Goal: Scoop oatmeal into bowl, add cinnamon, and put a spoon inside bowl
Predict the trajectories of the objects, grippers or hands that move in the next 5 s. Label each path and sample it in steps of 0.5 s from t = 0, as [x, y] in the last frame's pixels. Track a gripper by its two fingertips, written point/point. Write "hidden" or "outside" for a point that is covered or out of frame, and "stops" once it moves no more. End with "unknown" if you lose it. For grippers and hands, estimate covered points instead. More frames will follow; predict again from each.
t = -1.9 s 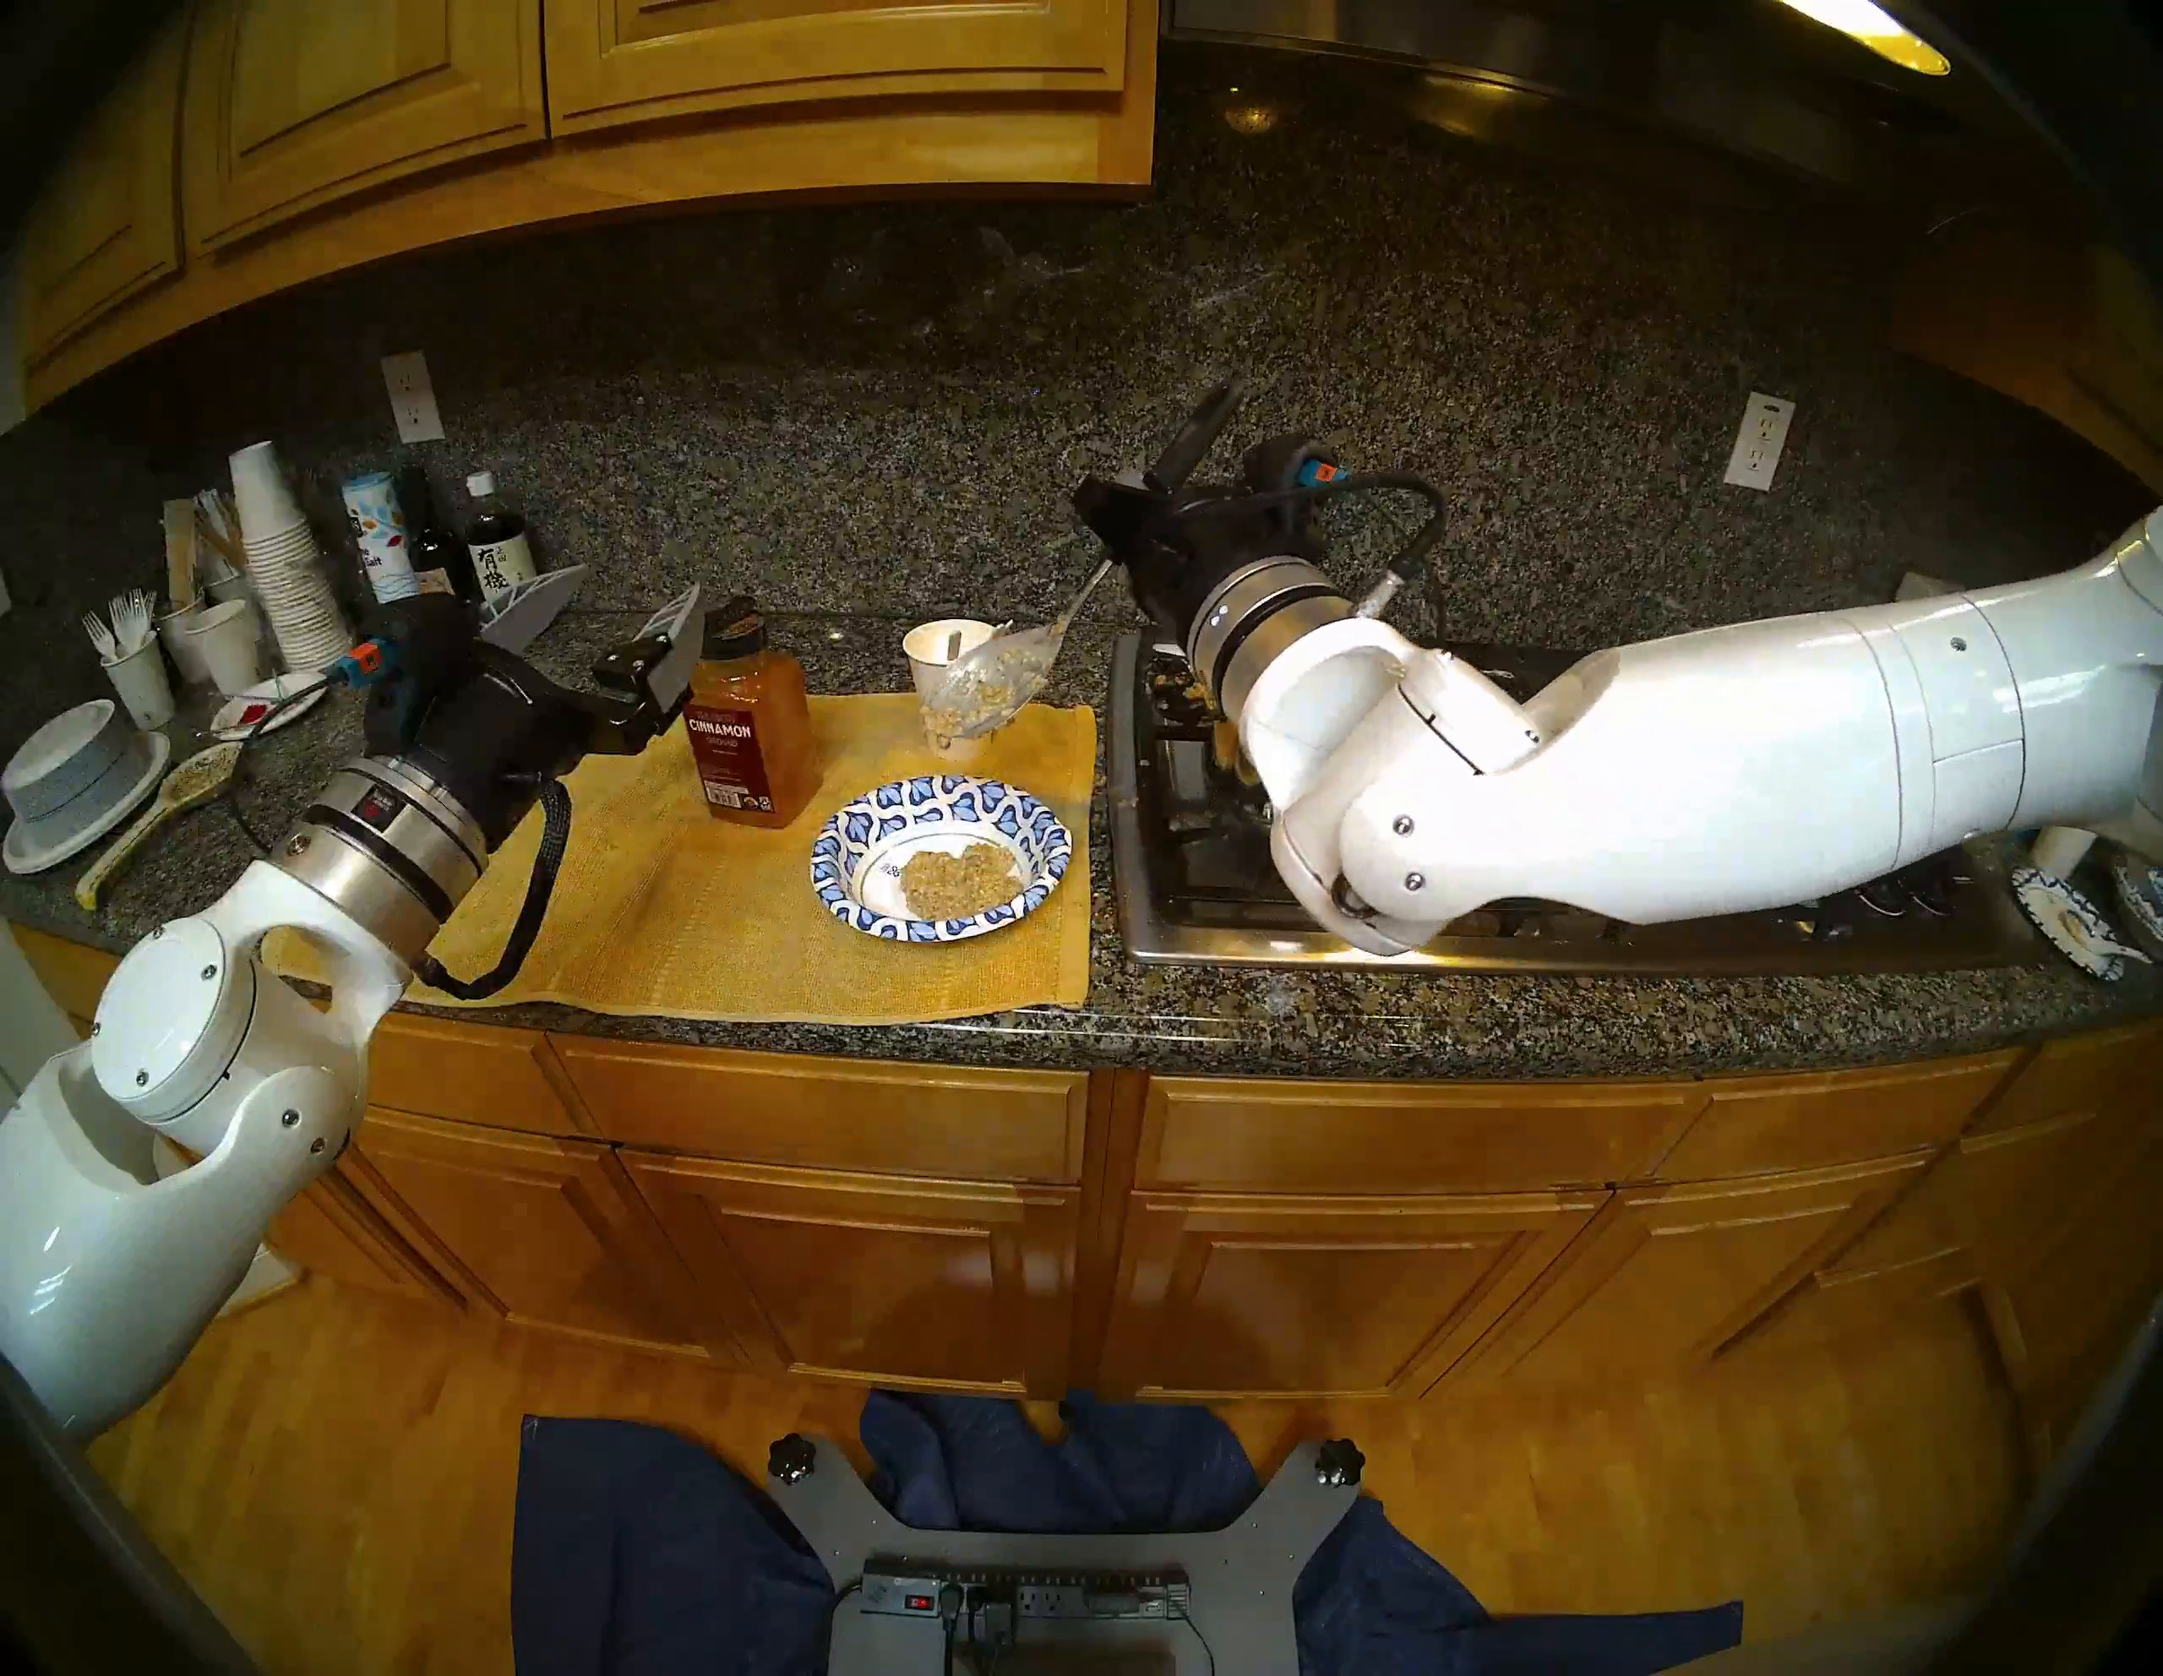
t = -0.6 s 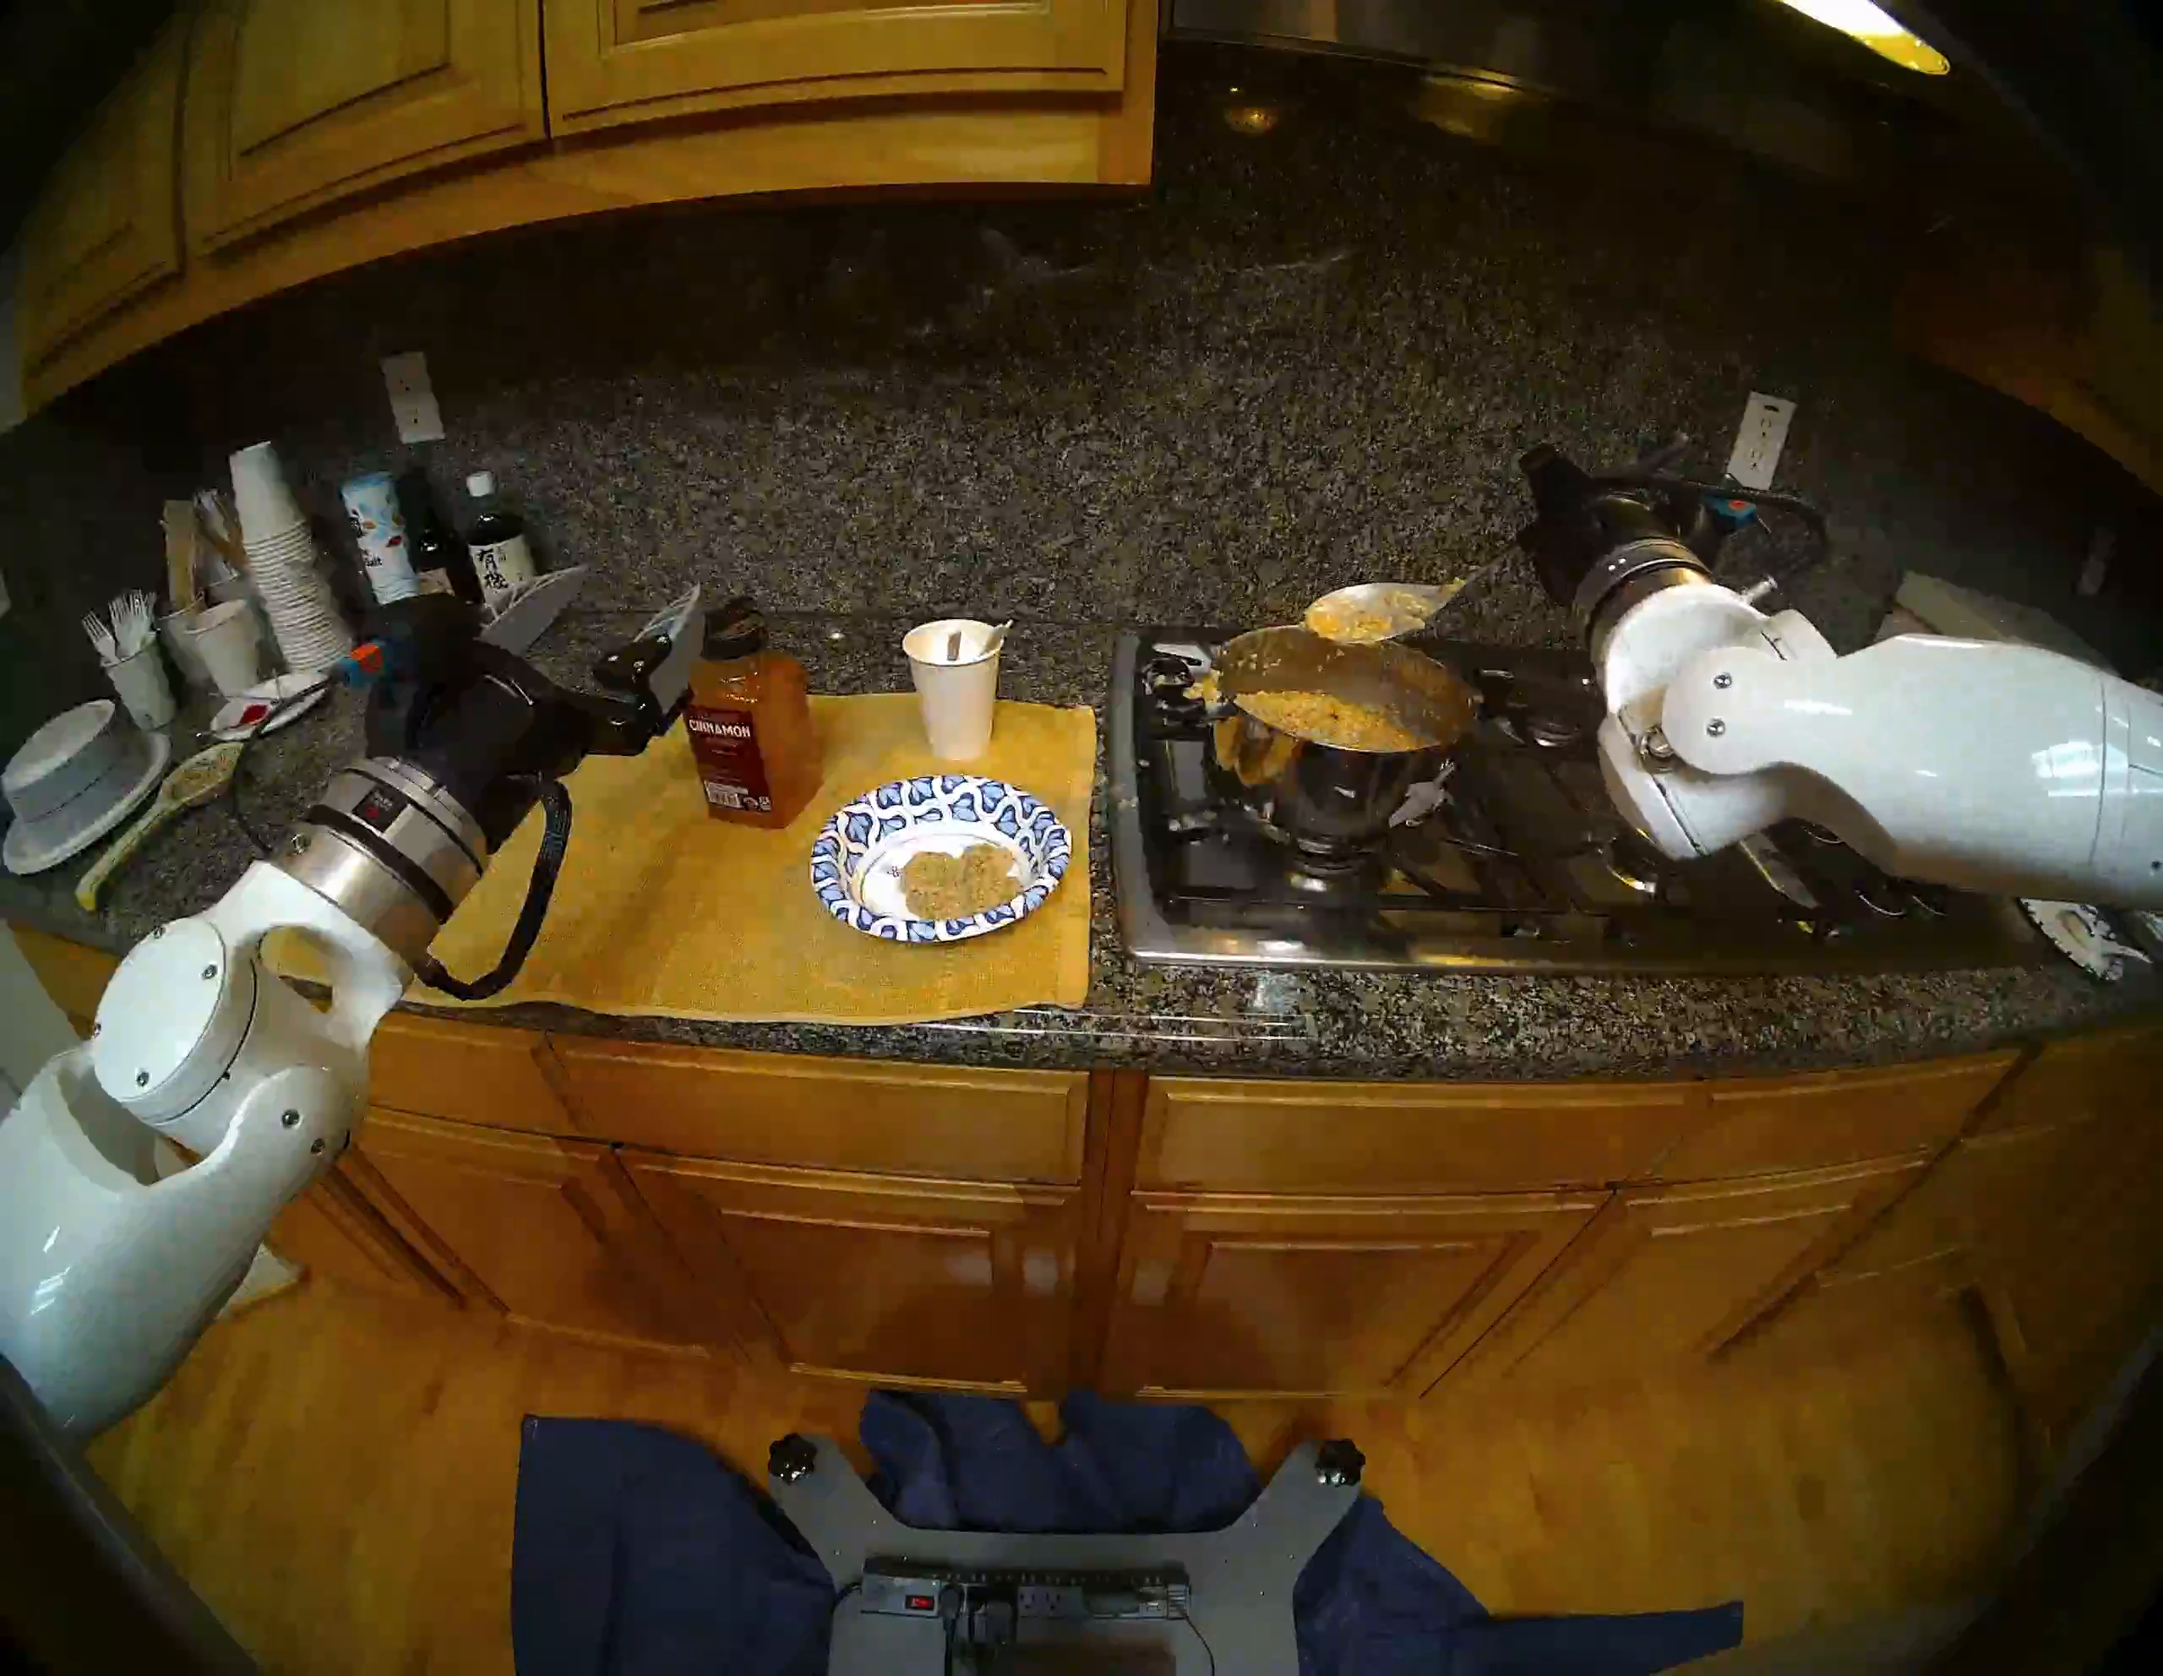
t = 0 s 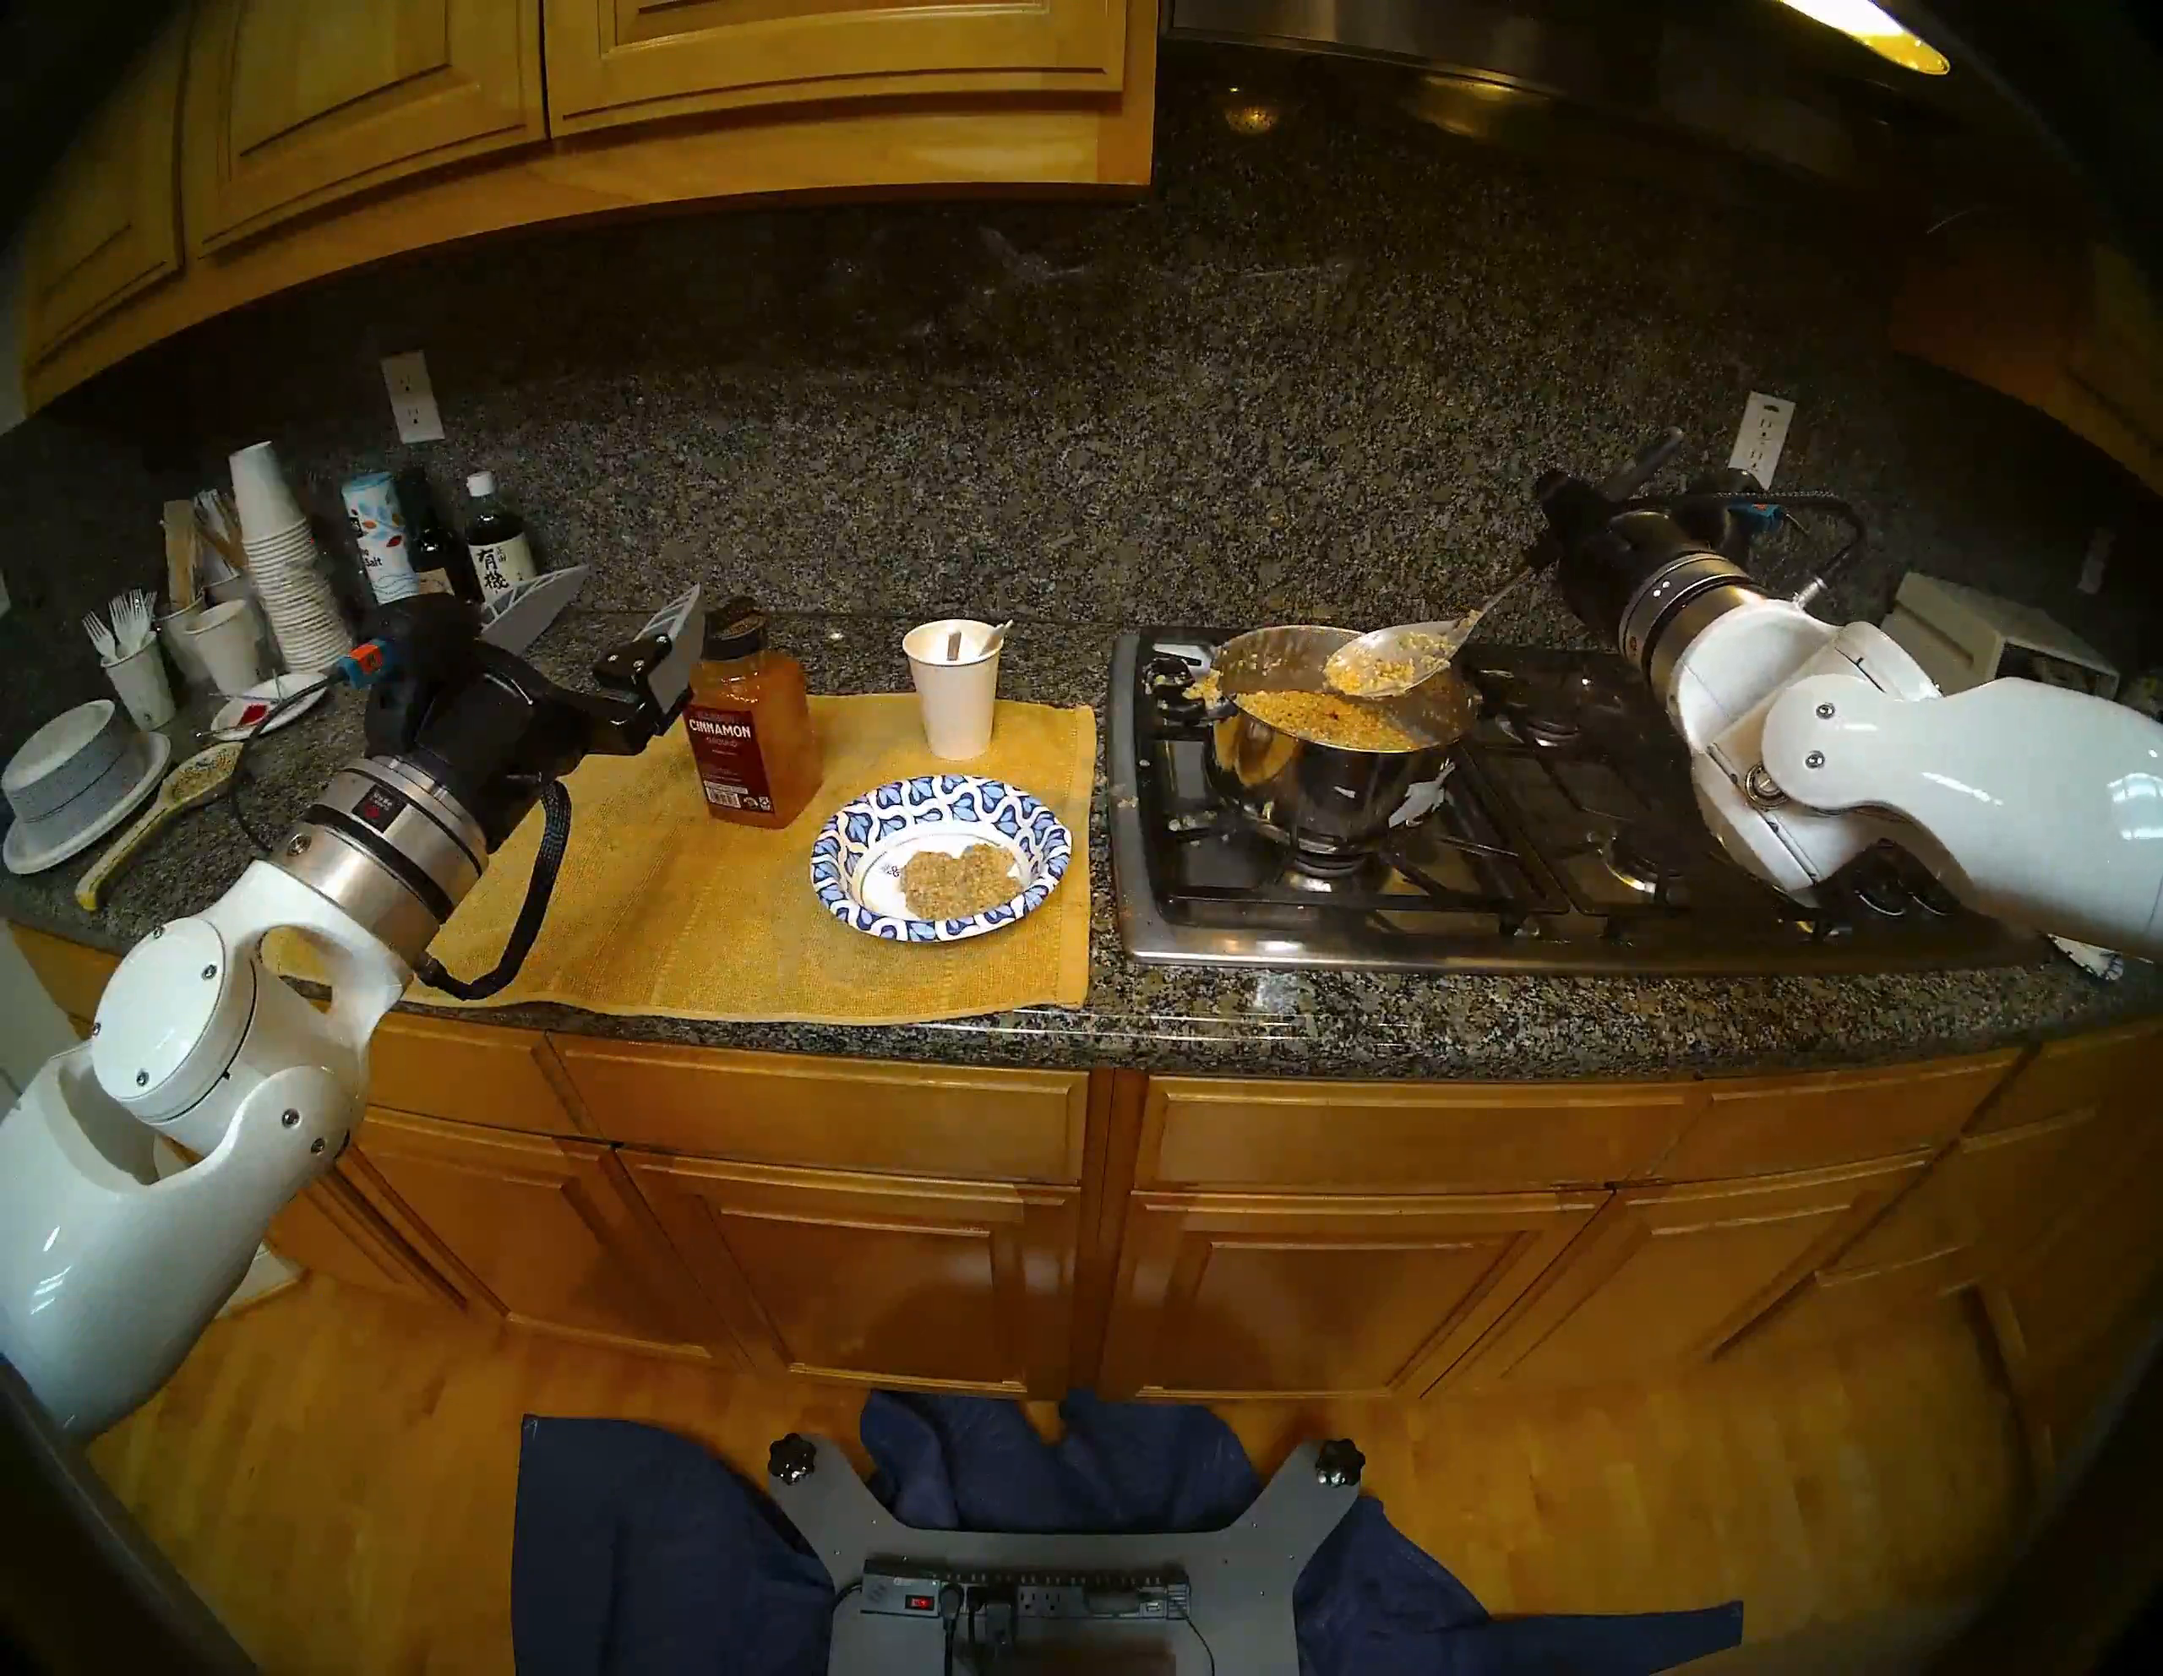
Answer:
metal serving spoon with black handle: [1484, 602] [1491, 602] [1463, 618] [1420, 621] [1406, 631] [1412, 647] stops
robot's right gripper: [1584, 523]/[1581, 519] [1574, 516]/[1571, 513] [1531, 524]/[1527, 523] [1470, 534]/[1465, 533] [1442, 559]/[1437, 558] [1440, 589]/[1435, 588] [1470, 621]/[1467, 619] [1494, 599]/[1491, 596] [1504, 597]/[1502, 594] [1479, 612]/[1476, 609] [1483, 600]/[1481, 597]

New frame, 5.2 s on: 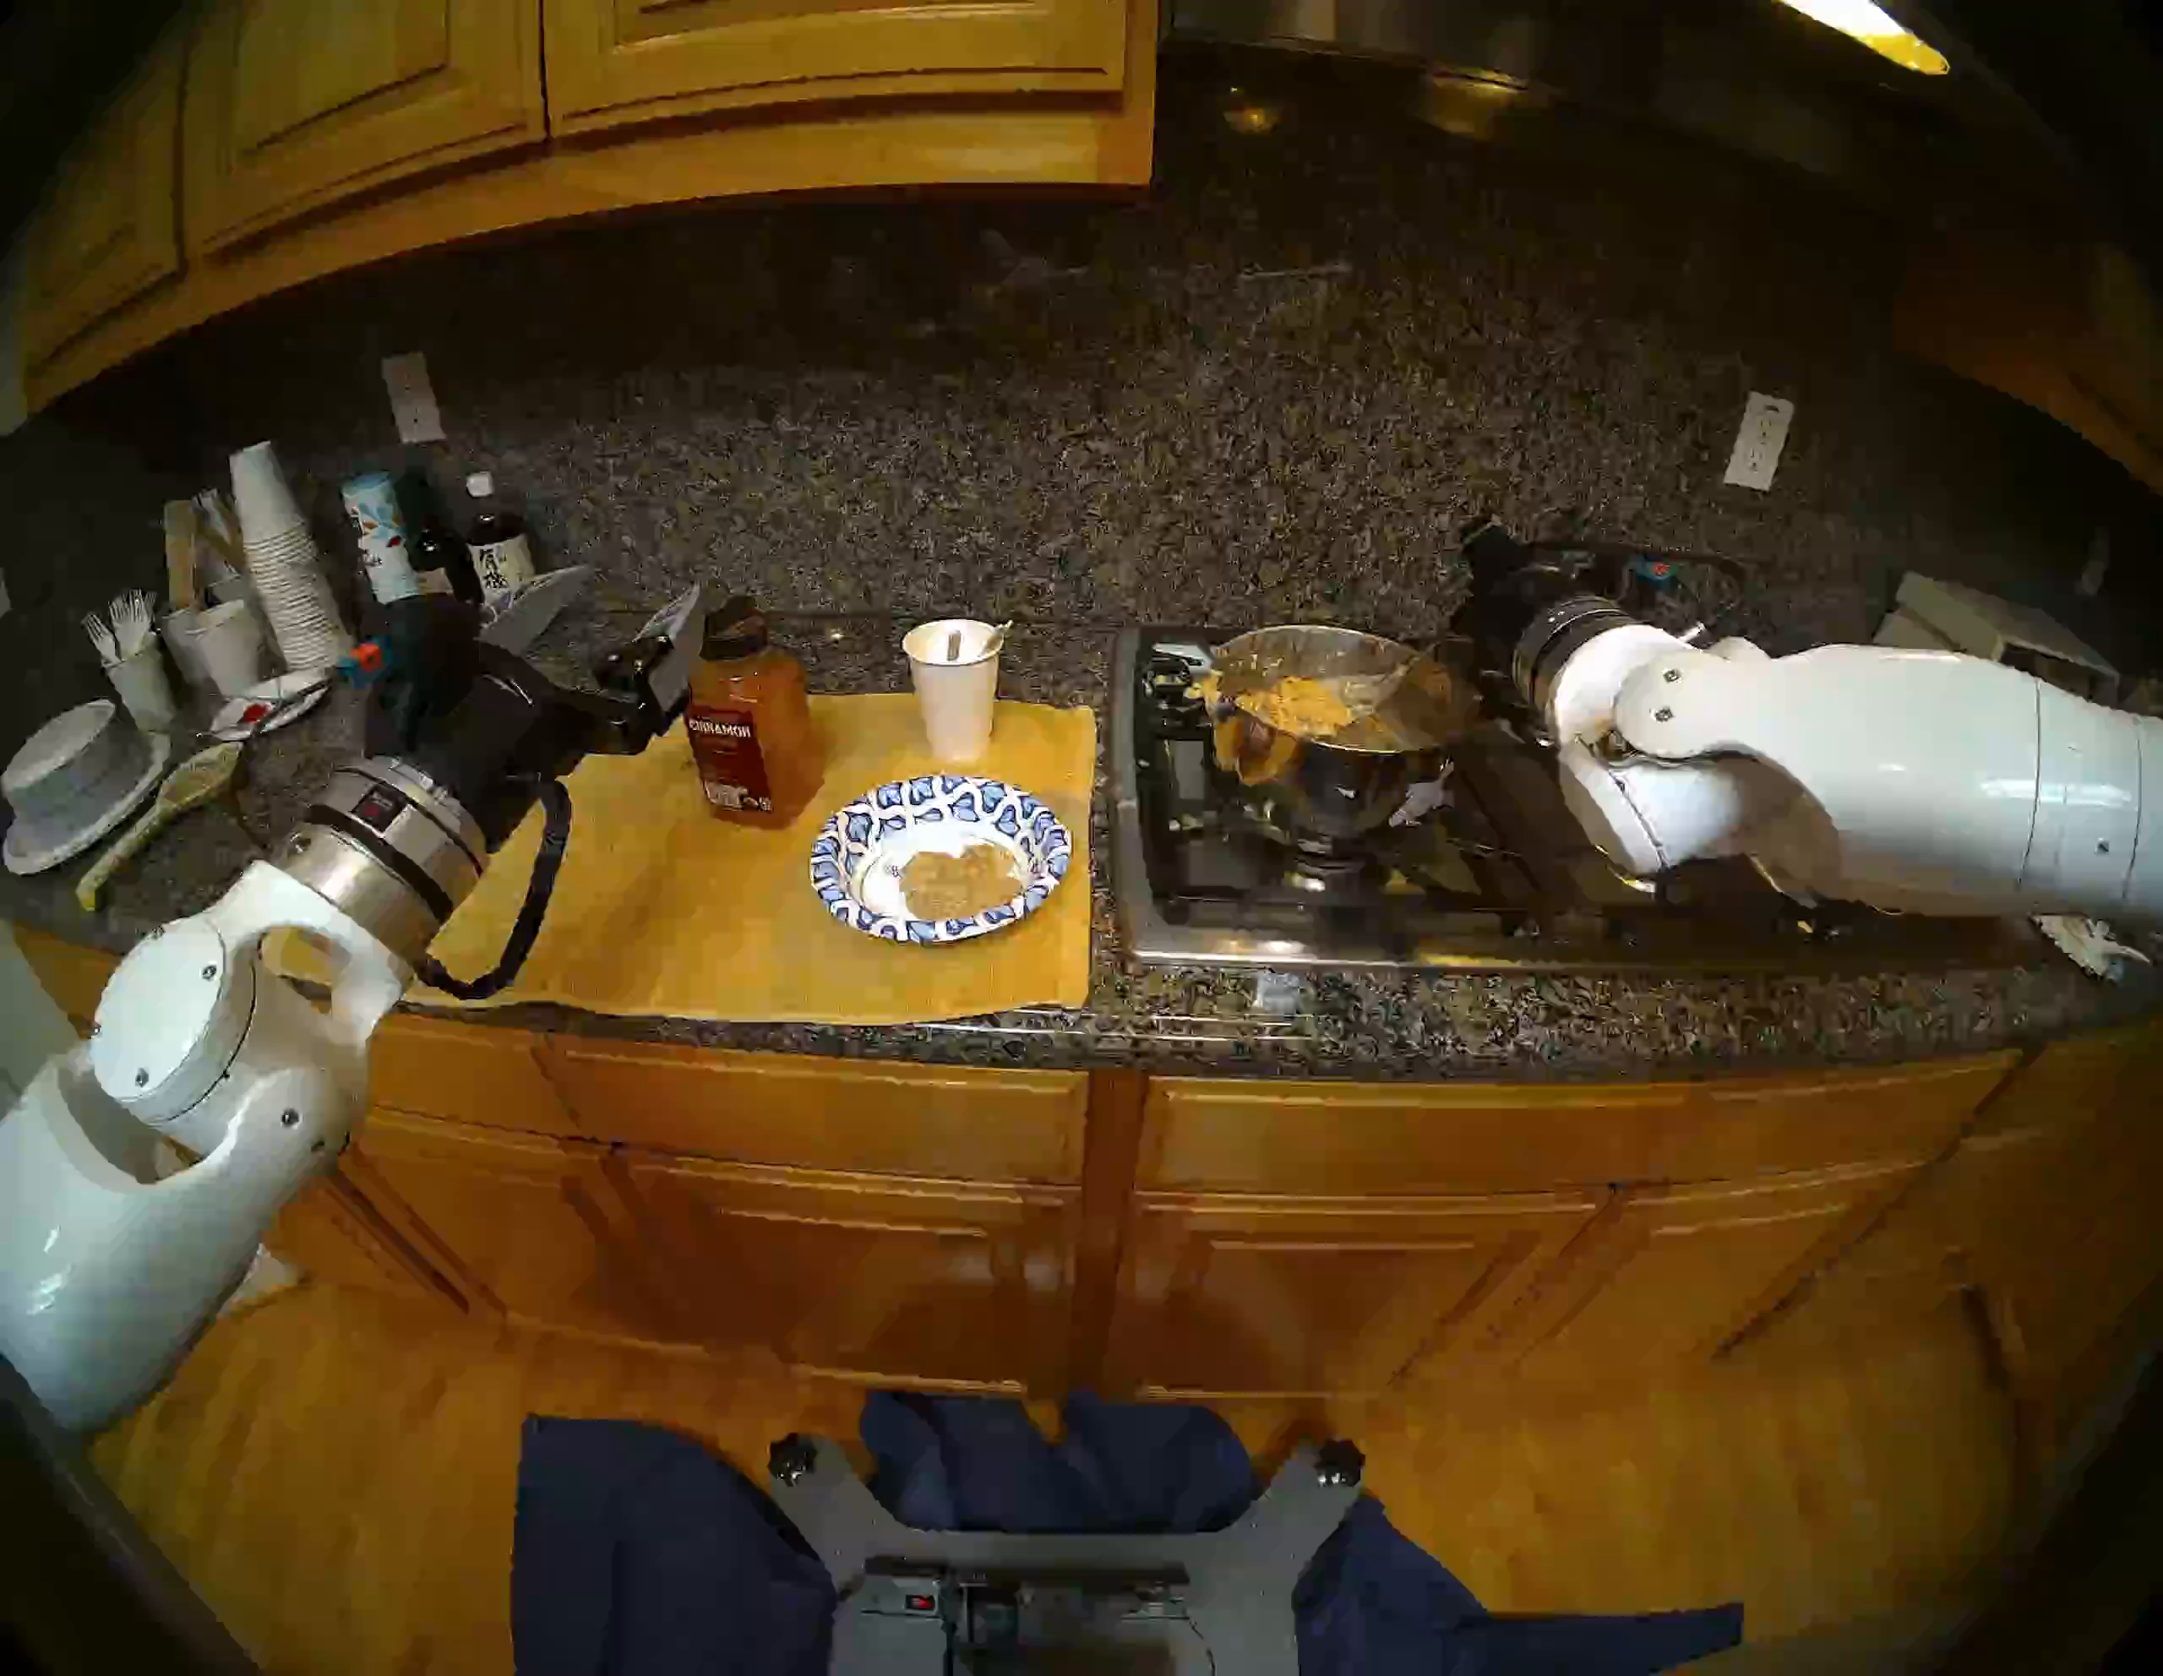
metal serving spoon with black handle: [1406, 655] [1446, 622] [1470, 605] [1462, 594] [1463, 586] [1447, 577] [1426, 568] [1352, 554] [1277, 541] [1190, 554] [1122, 595]
robot's right gripper: [1498, 588]/[1496, 585] [1547, 569]/[1546, 565] [1569, 561]/[1568, 557] [1560, 542]/[1559, 539] [1565, 538]/[1563, 534] [1560, 537]/[1559, 533] [1534, 518]/[1533, 514] [1474, 488]/[1473, 484] [1384, 468]/[1383, 464] [1298, 467]/[1297, 463] [1226, 495]/[1223, 491]

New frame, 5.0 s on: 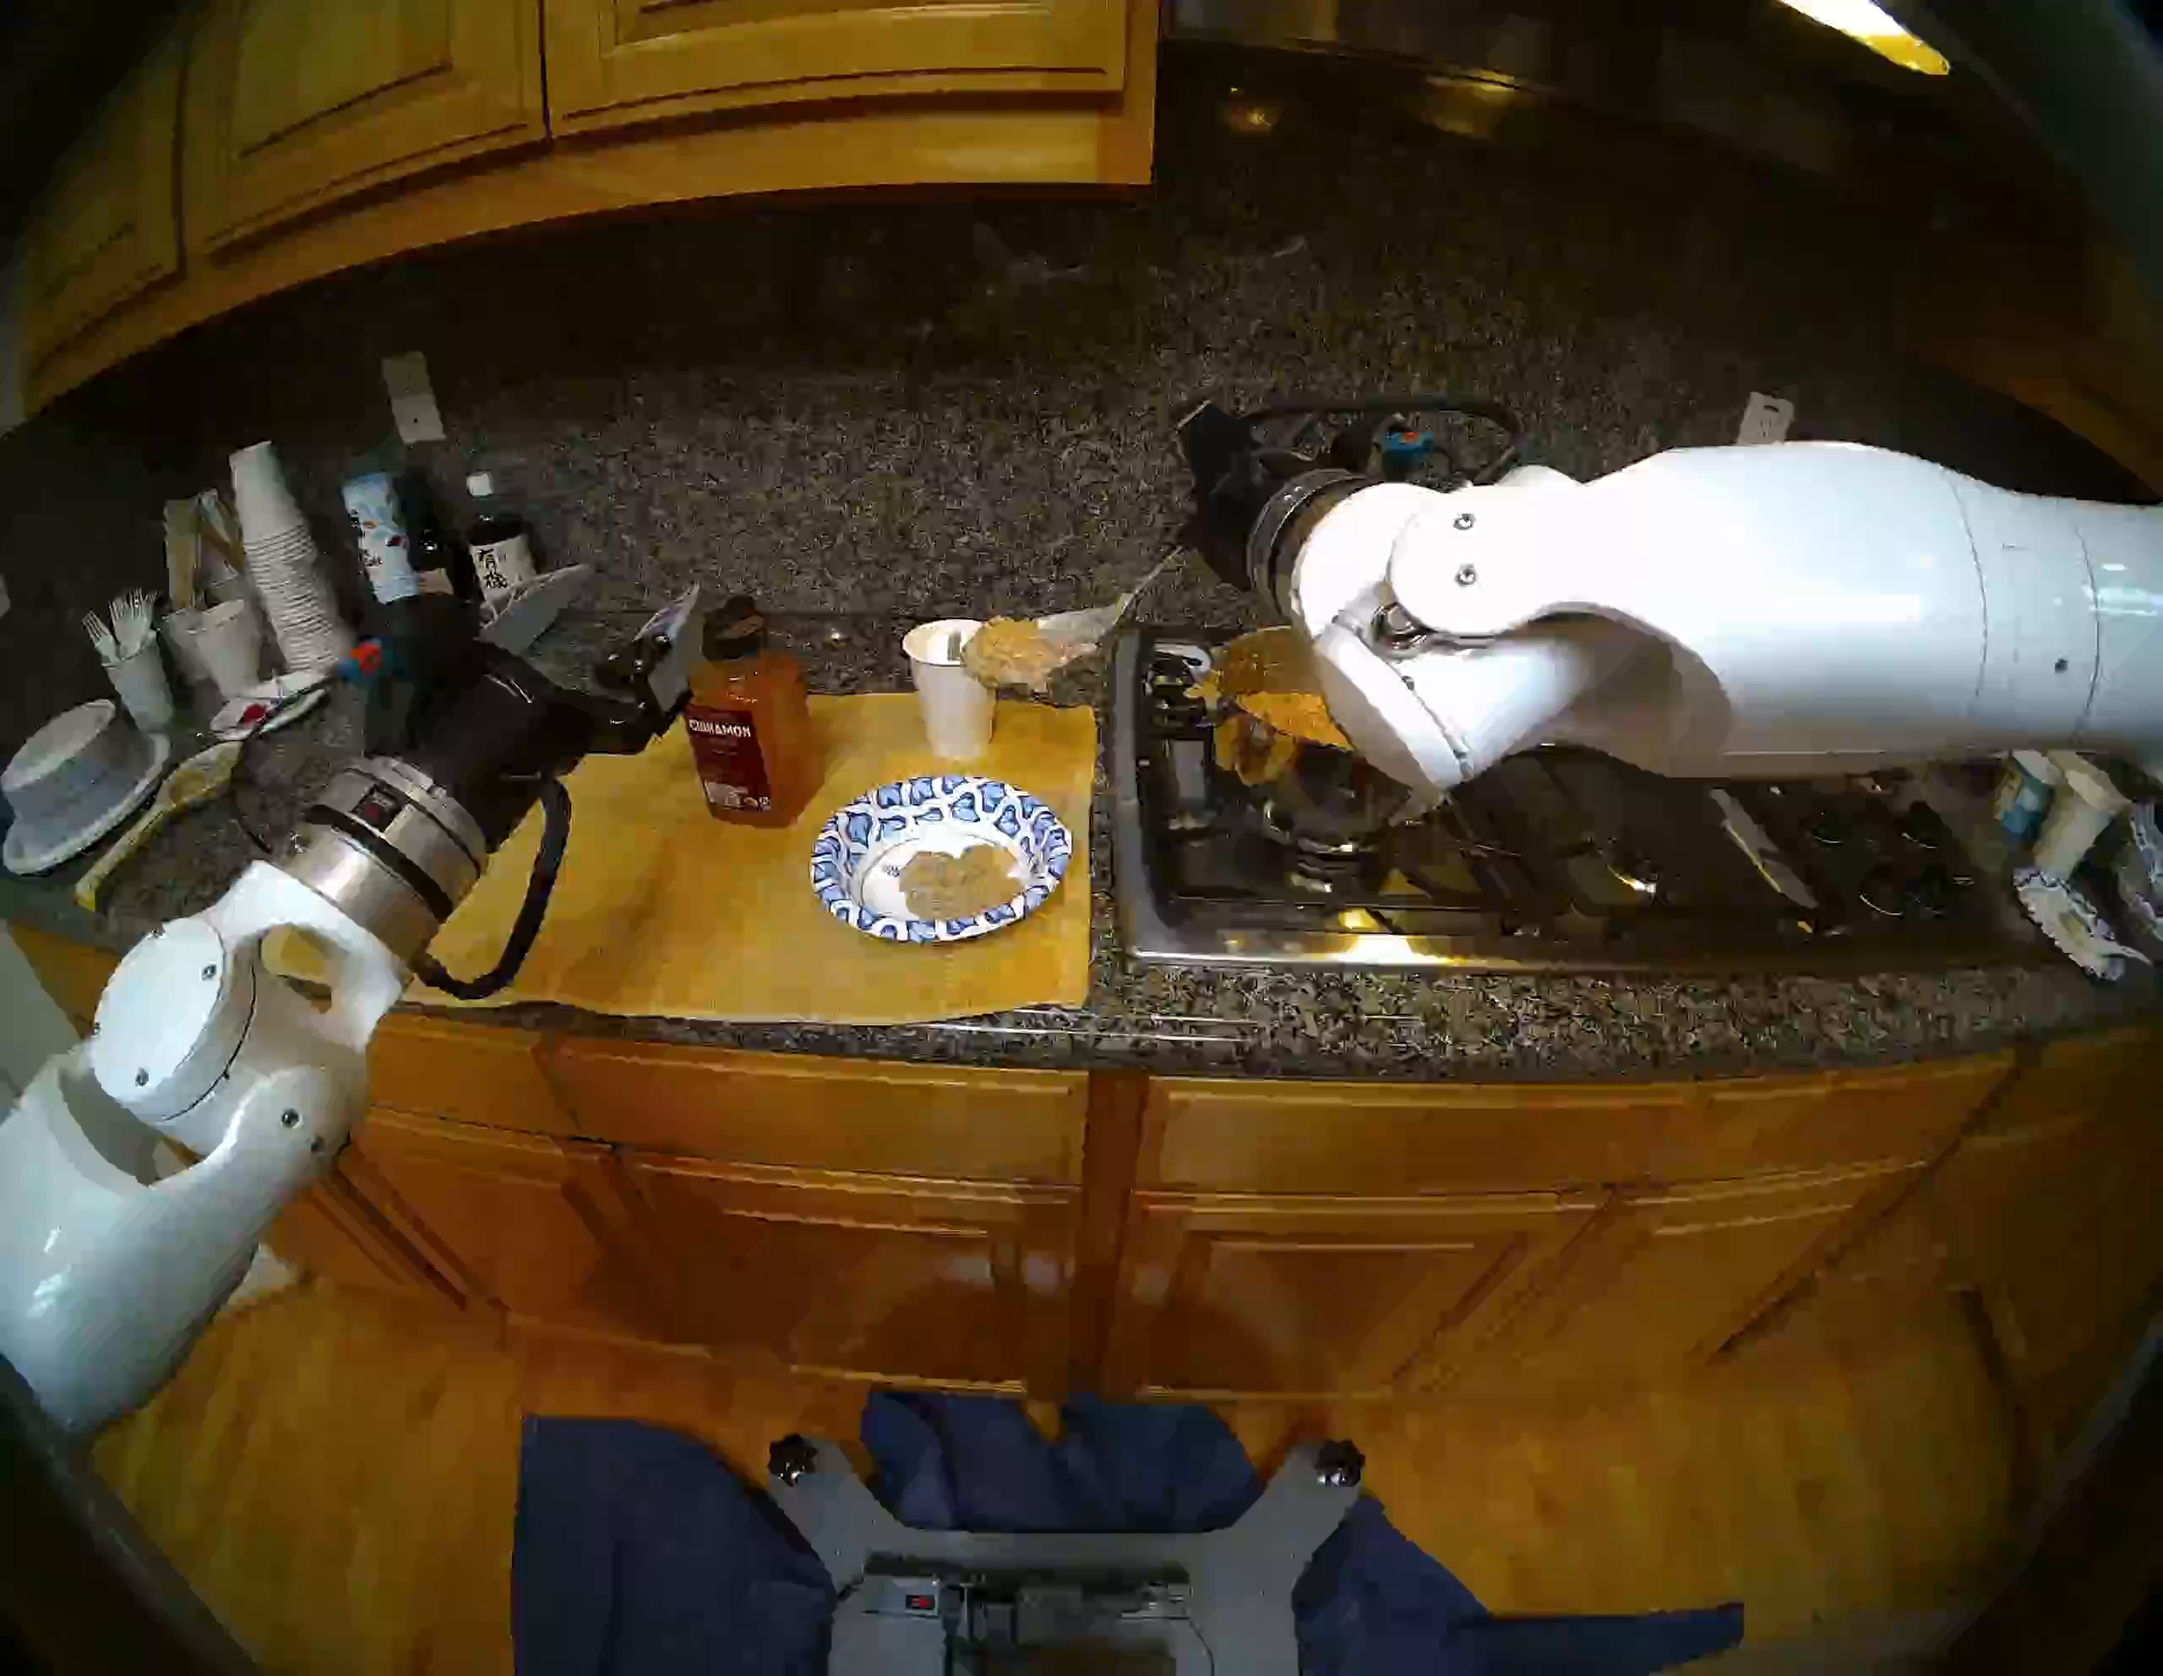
metal serving spoon with black handle: [1122, 595] [1092, 627] [1061, 660] [1031, 693] [1012, 700] [984, 699] [952, 716] [925, 730] [901, 741] [885, 752] [897, 760]
robot's right gripper: [1226, 495]/[1223, 491] [1167, 524]/[1164, 521] [1122, 555]/[1119, 552] [1082, 596]/[1078, 594] [1035, 601]/[1030, 601] [985, 585]/[980, 586] [936, 613]/[933, 616] [871, 689]/[868, 693] [838, 735]/[835, 739] [852, 685]/[849, 690] [877, 712]/[875, 716]

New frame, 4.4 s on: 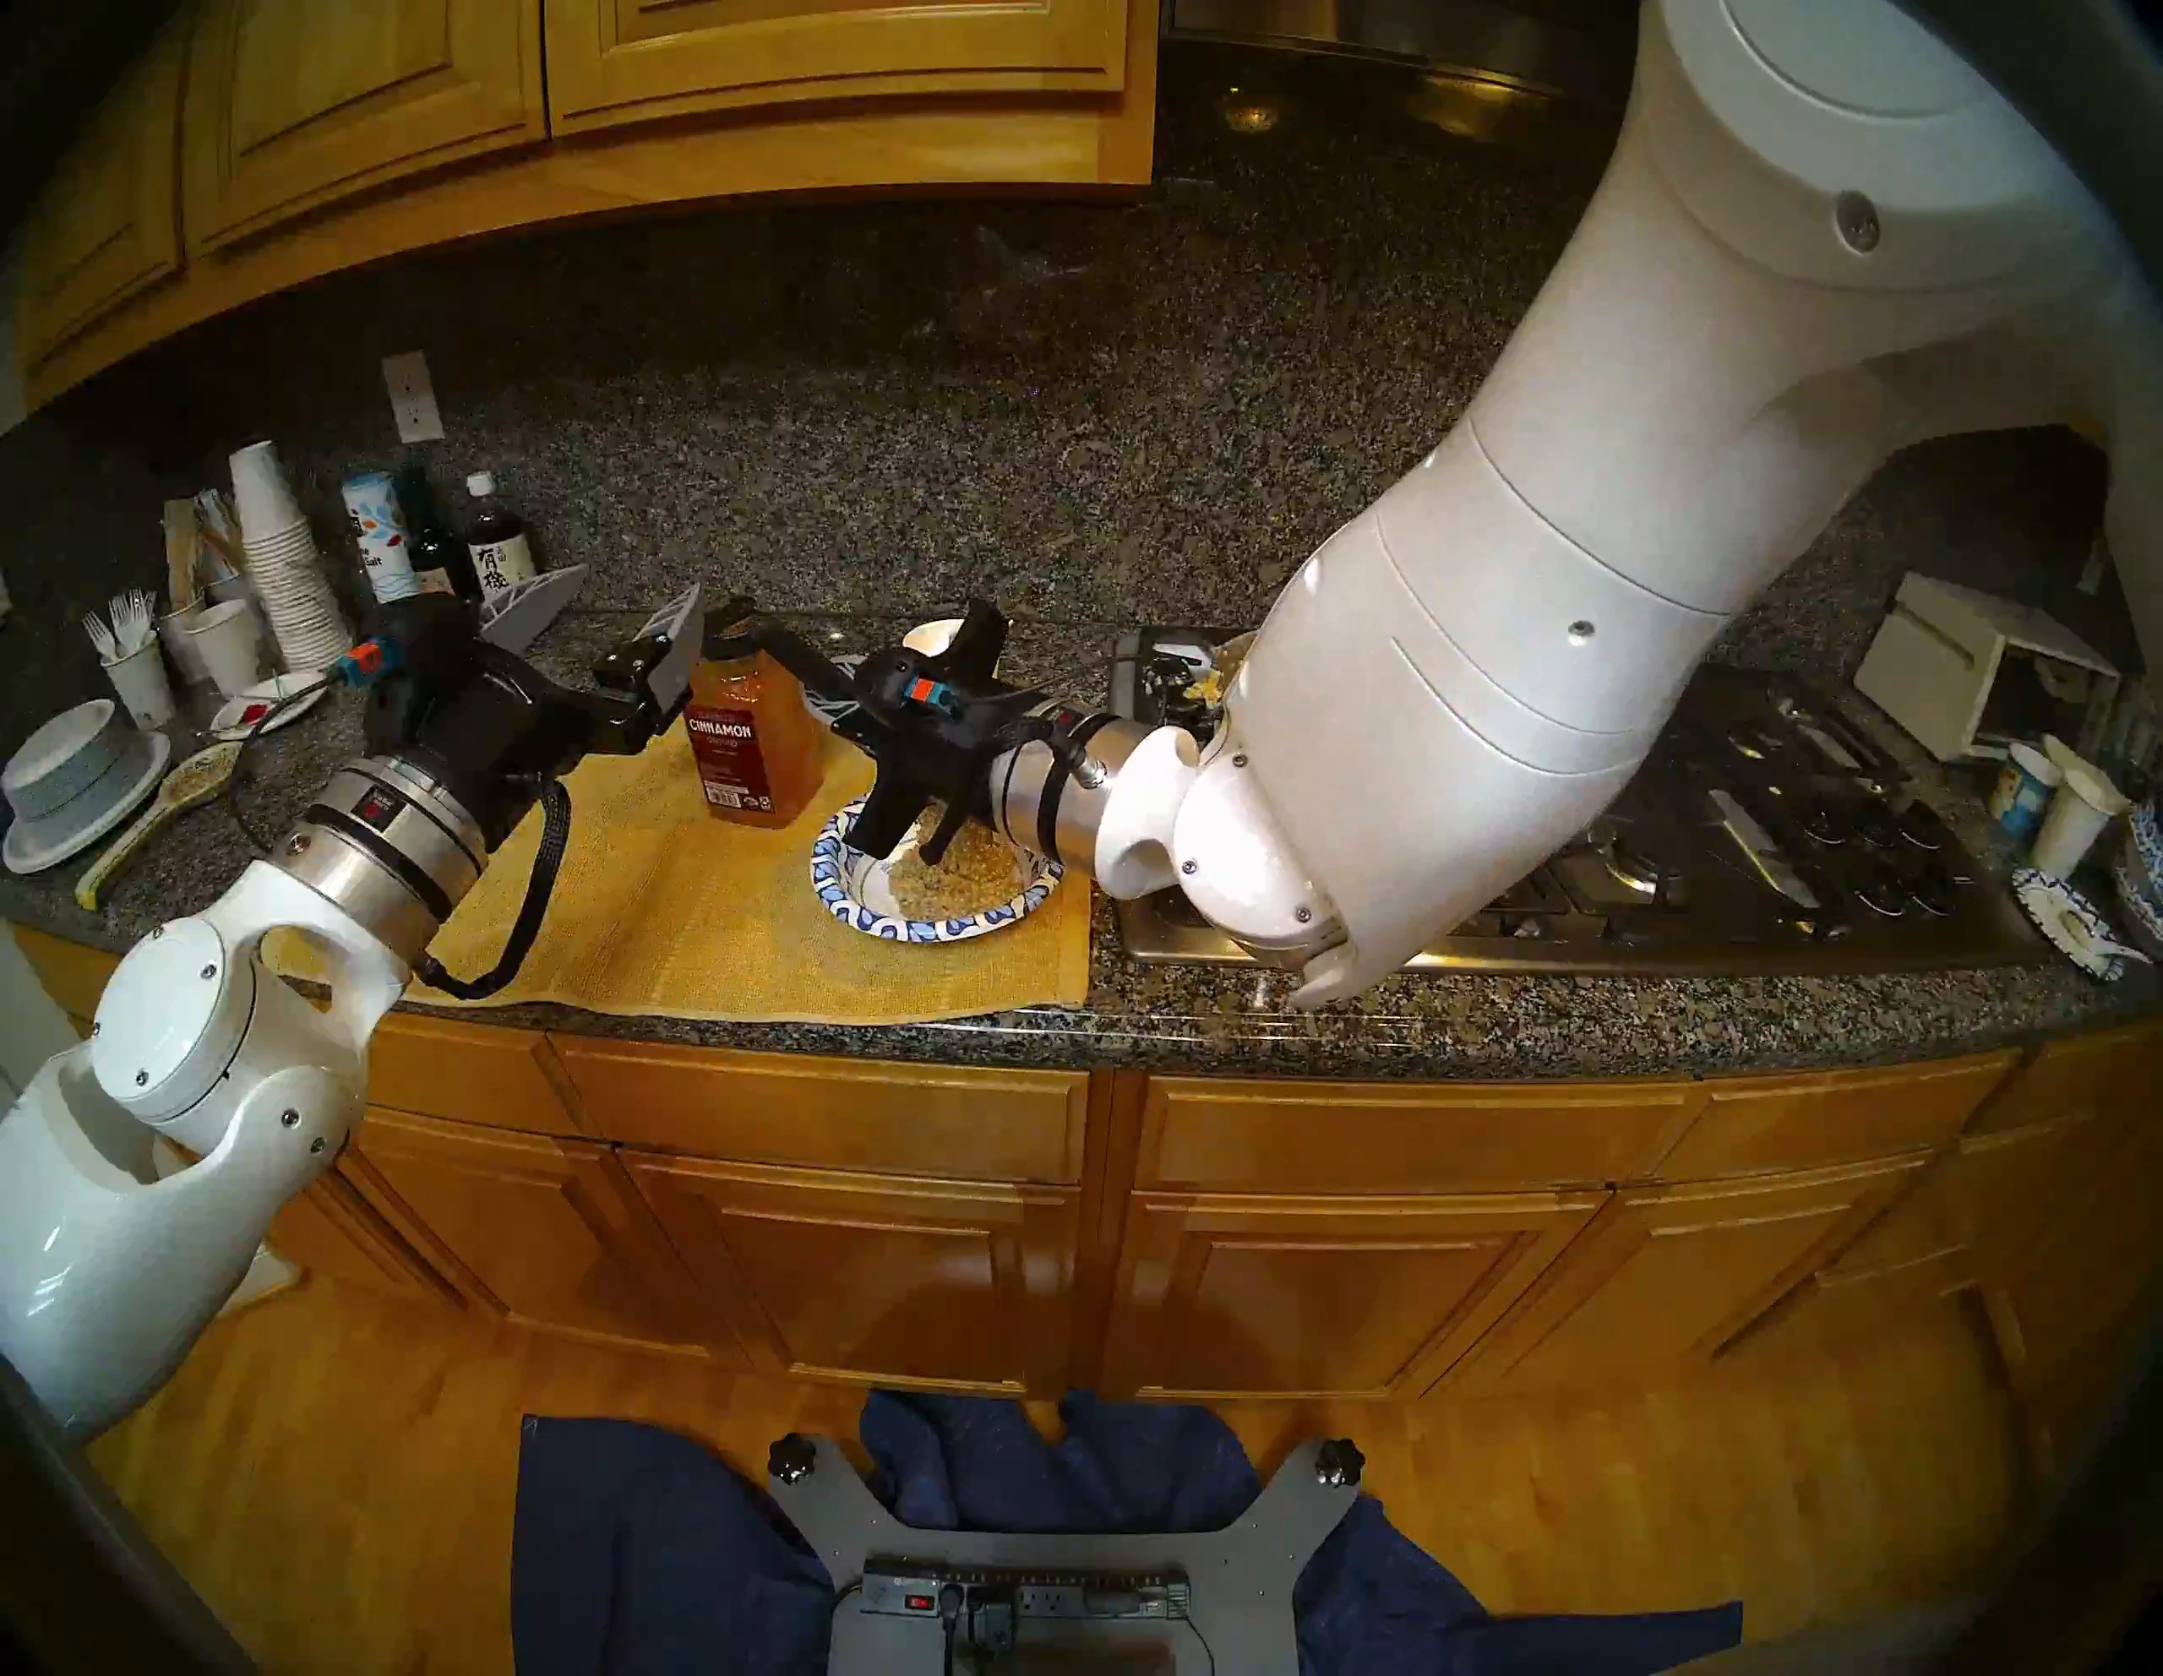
metal serving spoon with black handle: [882, 750] [895, 759] [907, 767] [913, 738] [913, 686] [931, 699] [957, 693] [993, 662] [1003, 633] [1000, 615] [1017, 628]
robot's right gripper: [851, 695]/[849, 700] [874, 689]/[872, 693] [871, 742]/[869, 747] [865, 693]/[863, 697] [889, 634]/[886, 638] [913, 615]/[909, 619] [917, 639]/[913, 642] [972, 592]/[968, 595] [1036, 507]/[1032, 508] [1045, 500]/[1041, 499] [1098, 517]/[1094, 515]

